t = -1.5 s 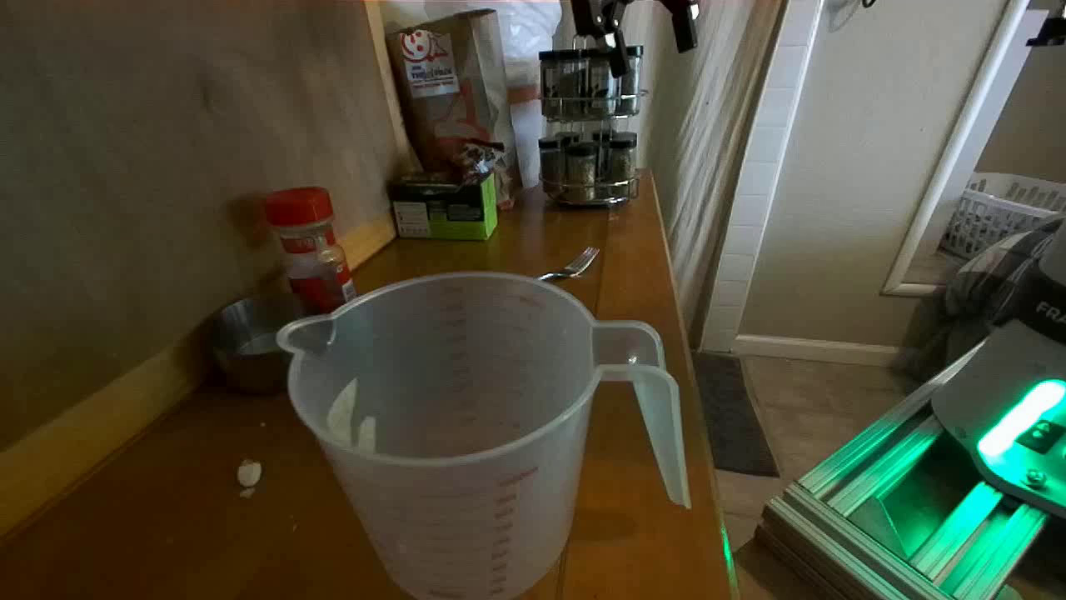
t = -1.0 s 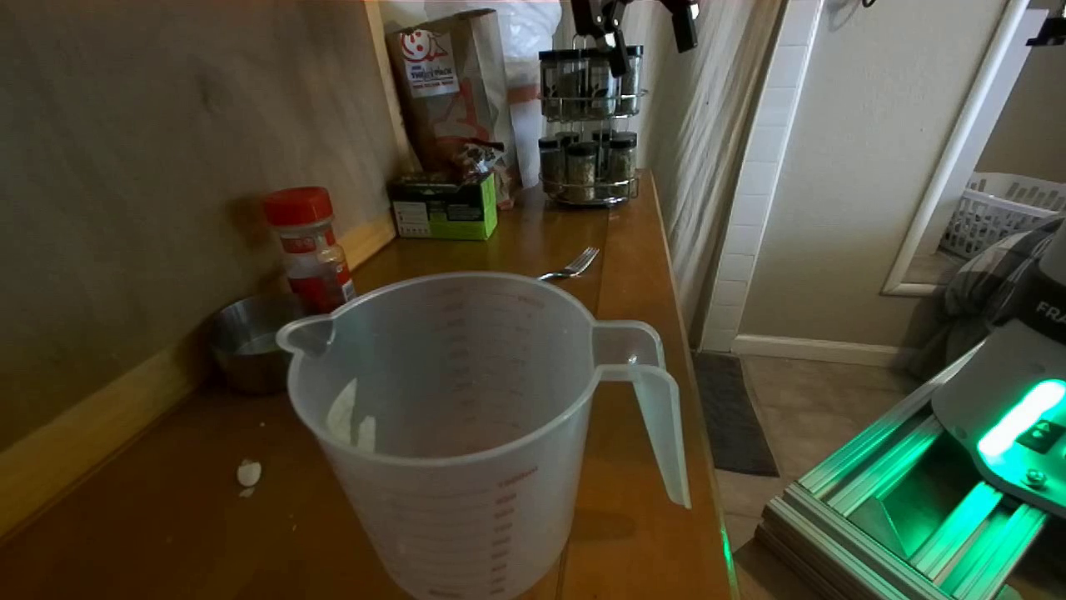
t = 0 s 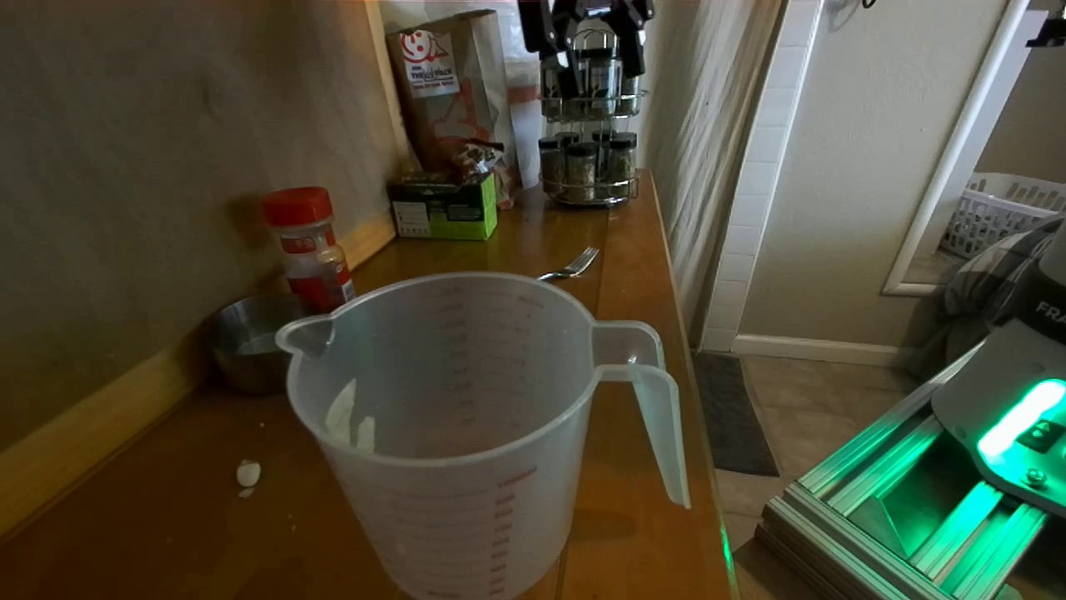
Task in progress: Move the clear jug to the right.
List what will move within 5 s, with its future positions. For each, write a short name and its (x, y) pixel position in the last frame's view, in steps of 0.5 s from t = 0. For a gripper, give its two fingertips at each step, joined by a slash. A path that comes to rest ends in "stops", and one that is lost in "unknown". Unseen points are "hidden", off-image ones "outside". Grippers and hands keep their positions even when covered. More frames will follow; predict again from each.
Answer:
gripper: (633, 74)/(576, 96) (564, 114)/(516, 132) (563, 118)/(518, 137) (547, 152)/(517, 165) (536, 156)/(543, 129) (698, 148)/(861, 92) (693, 156)/(844, 102) (736, 161)/(924, 122) (704, 190)/(846, 231) (659, 253)/(767, 340) (669, 281)/(778, 392)

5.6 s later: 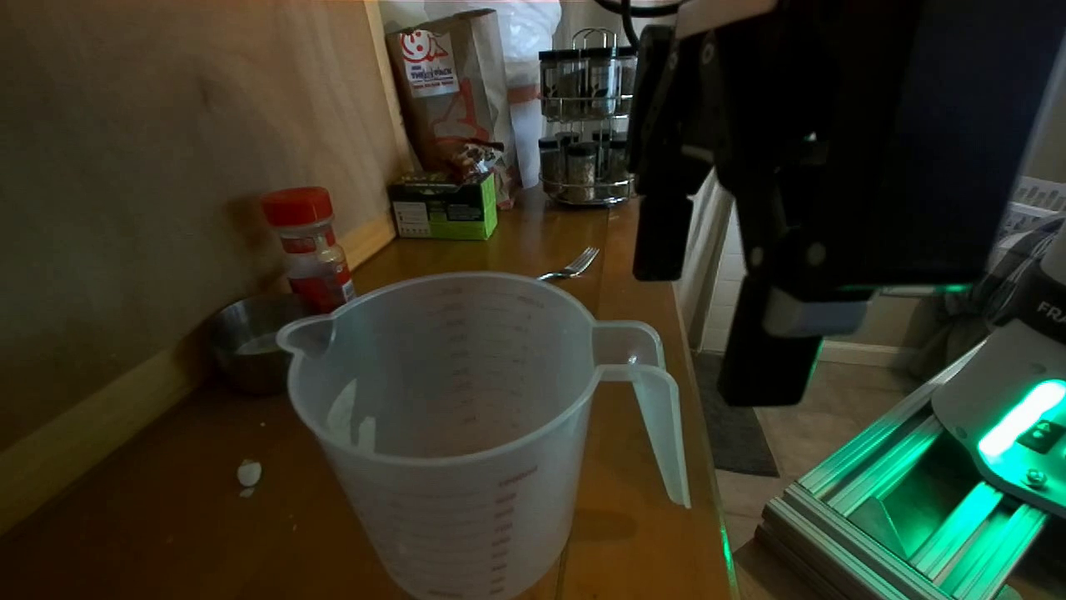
clear plastic measuring jug: (463, 427) (463, 427) (463, 427) (459, 414) (481, 397) (563, 358) (515, 172) (603, 152) (595, 145) (551, 118) (504, 72)
gripper: (657, 276)/(747, 382) (641, 288)/(701, 400) (610, 312)/(643, 425) (600, 322)/(612, 407) (597, 357)/(600, 383) (574, 278)/(574, 278) (570, 119)/(570, 119) (561, 76)/(561, 76) (562, 77)/(562, 77) (525, 44)/(525, 44) outside

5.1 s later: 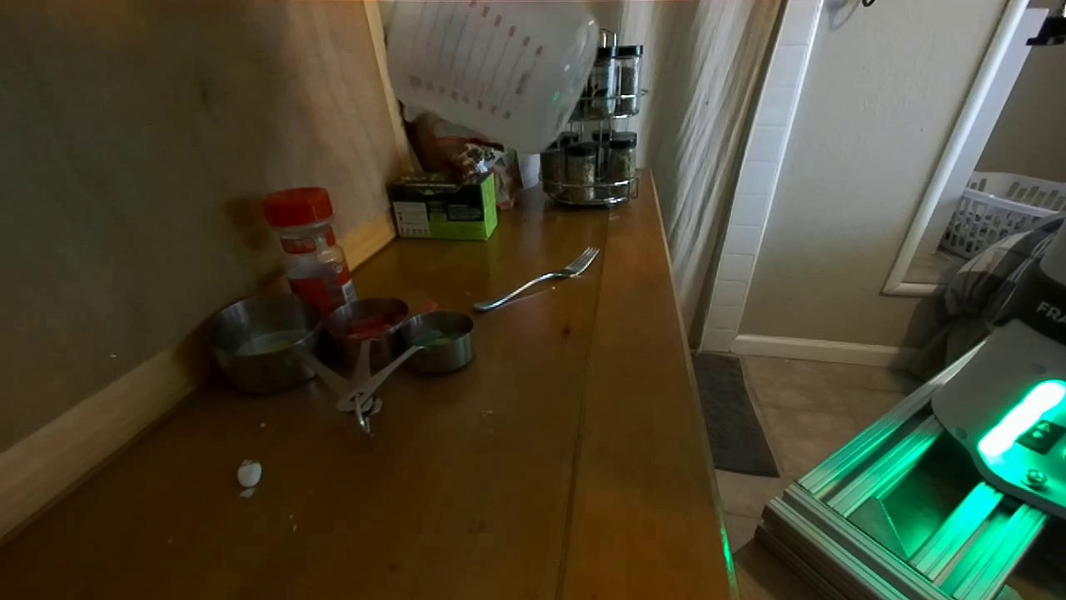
clear plastic measuring jug: (491, 60) (459, 51) (444, 48) (409, 68) (402, 87) (393, 101) (383, 114) (385, 132) (441, 203) (452, 202) (470, 204)
gripper: outside outside outside outside (389, 30)/(389, 30) (388, 48)/(388, 48) (373, 56)/(373, 56) (379, 78)/(379, 78) (428, 159)/(428, 159) (442, 182)/(442, 182) (511, 214)/(511, 214)

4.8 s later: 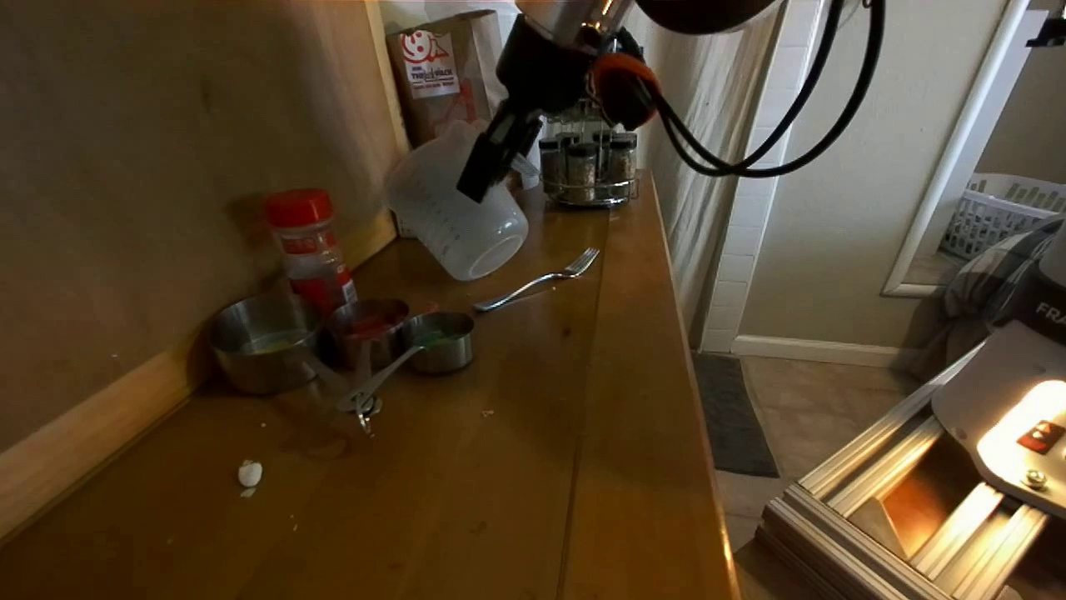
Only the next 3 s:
clear plastic measuring jug: (458, 202) (489, 207) (510, 215) (511, 221) (511, 222) (494, 222) (464, 216)
gripper: (477, 203)/(477, 203) (558, 232)/(558, 232) (608, 239)/(606, 246) (620, 215)/(613, 236) (601, 187)/(589, 214) (551, 187)/(526, 211) (513, 189)/(480, 211)

